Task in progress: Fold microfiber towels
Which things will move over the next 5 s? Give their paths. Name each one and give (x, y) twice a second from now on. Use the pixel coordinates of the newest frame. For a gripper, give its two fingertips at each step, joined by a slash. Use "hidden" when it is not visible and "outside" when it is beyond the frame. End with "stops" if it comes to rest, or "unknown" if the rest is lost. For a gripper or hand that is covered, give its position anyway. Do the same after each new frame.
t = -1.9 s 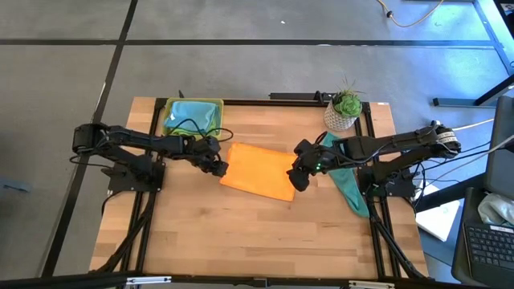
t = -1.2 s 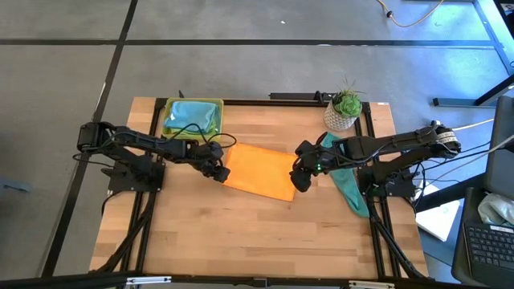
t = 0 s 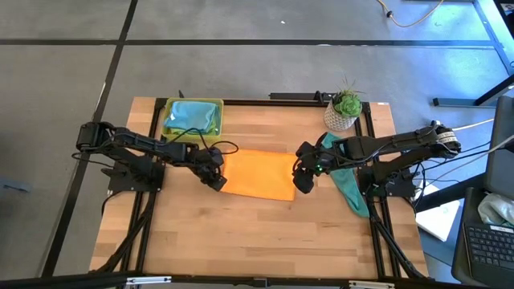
orange microfiber towel: (258, 174) (254, 177) (246, 184) (243, 187) (243, 188) (243, 188) (243, 188) (243, 188) (243, 189) (243, 193) (243, 195)
robot's left gripper: (222, 187)/(222, 187) (221, 192)/(221, 192) (215, 206)/(215, 206) (211, 212)/(212, 213) (206, 223)/(208, 224) (204, 195)/(205, 196) (192, 169)/(191, 170) (190, 176)/(189, 178) (192, 178)/(191, 180) (187, 207)/(186, 210) (197, 220)/(196, 223)
robot's right gripper: (292, 175)/(297, 167) (292, 175)/(297, 167) (285, 182)/(290, 174) (277, 196)/(282, 188) (254, 209)/(257, 203) (232, 204)/(236, 194) (206, 212)/(208, 201) (212, 224)/(214, 213) (214, 220)/(216, 211) (222, 229)/(222, 228) (224, 220)/(224, 220)

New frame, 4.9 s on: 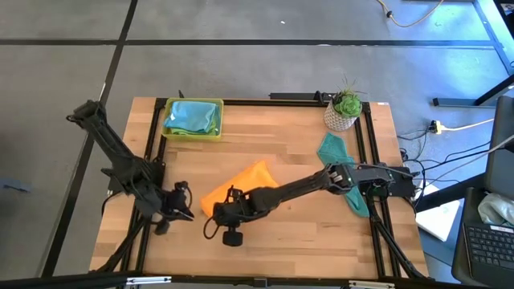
orange microfiber towel: (243, 195) (243, 197) (243, 198) (245, 200) (248, 203) (249, 205) (249, 208) (251, 211) (254, 215) (258, 216) (266, 219)
robot's left gripper: (193, 217)/(192, 220) (203, 220)/(200, 228) (206, 213)/(204, 223) (213, 215)/(210, 225) (214, 213)/(213, 217) (202, 218)/(202, 218) (212, 223)/(212, 223) (221, 221)/(221, 221) (223, 220)/(223, 220) (230, 221)/(230, 221) (247, 212)/(247, 212)
robot's right gripper: (222, 220)/(222, 220) (226, 221)/(226, 221) (227, 229)/(227, 228) (227, 229)/(227, 229) (228, 225)/(228, 225) (232, 230)/(232, 229) (243, 240)/(243, 239) (251, 246)/(251, 245) (253, 245)/(253, 245) (265, 241)/(265, 241) (284, 234)/(284, 233)

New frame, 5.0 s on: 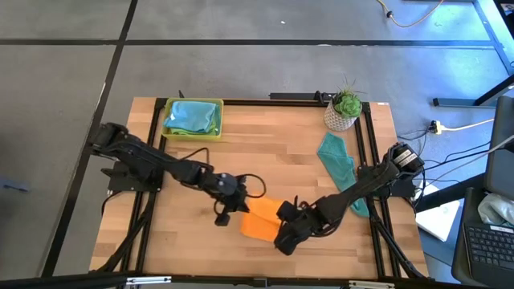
robot's left gripper: (247, 212)/(247, 212) (256, 206)/(256, 206) (252, 204)/(252, 204) (259, 190)/(259, 190) (268, 190)/(267, 194) (274, 195)/(271, 201) (277, 203)/(273, 208) (266, 202)/(262, 207) (264, 202)/(259, 207) (265, 200)/(260, 205) (253, 207)/(253, 207)
robot's right gripper: (284, 234)/(284, 233) (295, 228)/(295, 228) (294, 220)/(295, 219) (296, 213)/(297, 210) (293, 213)/(294, 207) (291, 212)/(291, 211) (283, 219)/(283, 219) stops

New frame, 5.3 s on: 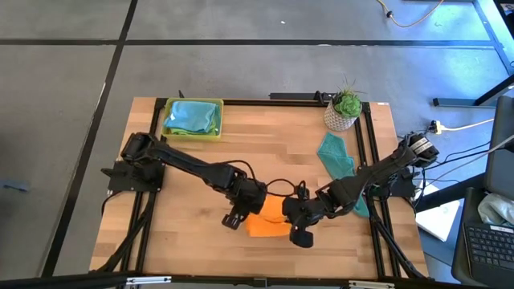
orange microfiber towel: (270, 216) (270, 221) (269, 219) (268, 217) (268, 216) (268, 216) (266, 216) (262, 219) (259, 220) (257, 205) (252, 189)
robot's left gripper: (249, 213)/(249, 213) (246, 235)/(246, 235) (247, 211)/(247, 211) (249, 204)/(249, 204) (256, 196)/(254, 202) (241, 179)/(241, 188) (234, 181)/(235, 190) (230, 182)/(231, 191) (243, 187)/(243, 199) (249, 180)/(249, 195) (257, 181)/(253, 194)
robot's right gripper: (286, 222)/(286, 221) (291, 238)/(291, 238) (291, 217)/(291, 216) (295, 207)/(295, 204) (293, 212)/(296, 205) (288, 213)/(296, 208) (287, 206)/(295, 205) (274, 211)/(277, 208) (264, 217)/(264, 216) (258, 204)/(258, 203) (253, 183)/(253, 183)

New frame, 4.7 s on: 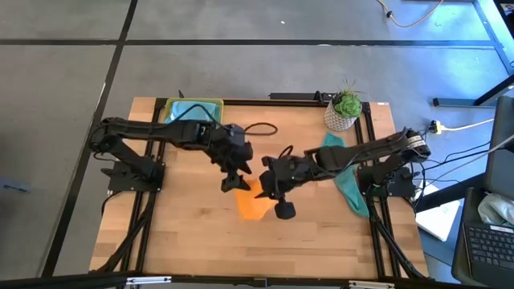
orange microfiber towel: (255, 198) (250, 183) (251, 178) (229, 153) (196, 124) (198, 121) stops
robot's left gripper: (250, 174)/(249, 189) (260, 182)/(256, 195) (257, 178)/(257, 178) (236, 154)/(236, 154) (202, 127)/(202, 127) (201, 118)/(201, 118) (209, 109)/(209, 115) (201, 104)/(205, 114) (192, 100)/(197, 110) (187, 119)/(192, 128) (177, 111)/(182, 119)
robot's right gripper: (256, 198)/(256, 198) (253, 178)/(253, 178) (257, 174)/(257, 173) (266, 161)/(266, 154) (271, 153)/(272, 143) (276, 157)/(278, 148) (278, 162)/(281, 153) stops

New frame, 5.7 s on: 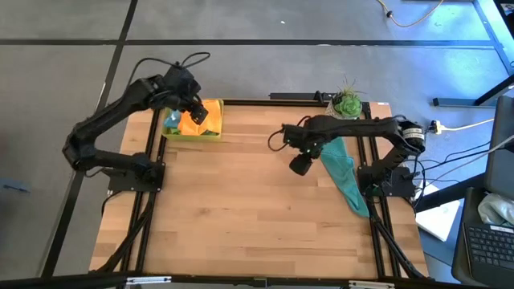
teal microfiber towel: (342, 171) (342, 171) (342, 171) (342, 171) (343, 171) (335, 171) (316, 170) (300, 169) stops
robot's left gripper: (197, 104)/(204, 110) (207, 121)/(213, 127) (223, 125)/(227, 131) (222, 123)/(229, 127) (223, 133)/(231, 136) (223, 132)/(230, 136) (223, 130)/(229, 137) (221, 135)/(227, 142) (221, 136)/(227, 143) (224, 134)/(229, 142) (224, 131)/(230, 139)
robot's right gripper: (303, 165)/(307, 158) (315, 158)/(320, 153) (328, 164)/(333, 160) (337, 178)/(341, 174) (334, 178)/(338, 174) (333, 176)/(338, 172) (308, 173)/(314, 170) (263, 178)/(267, 176) (294, 167)/(300, 166) (308, 181)/(313, 180) (301, 171)/(308, 174)

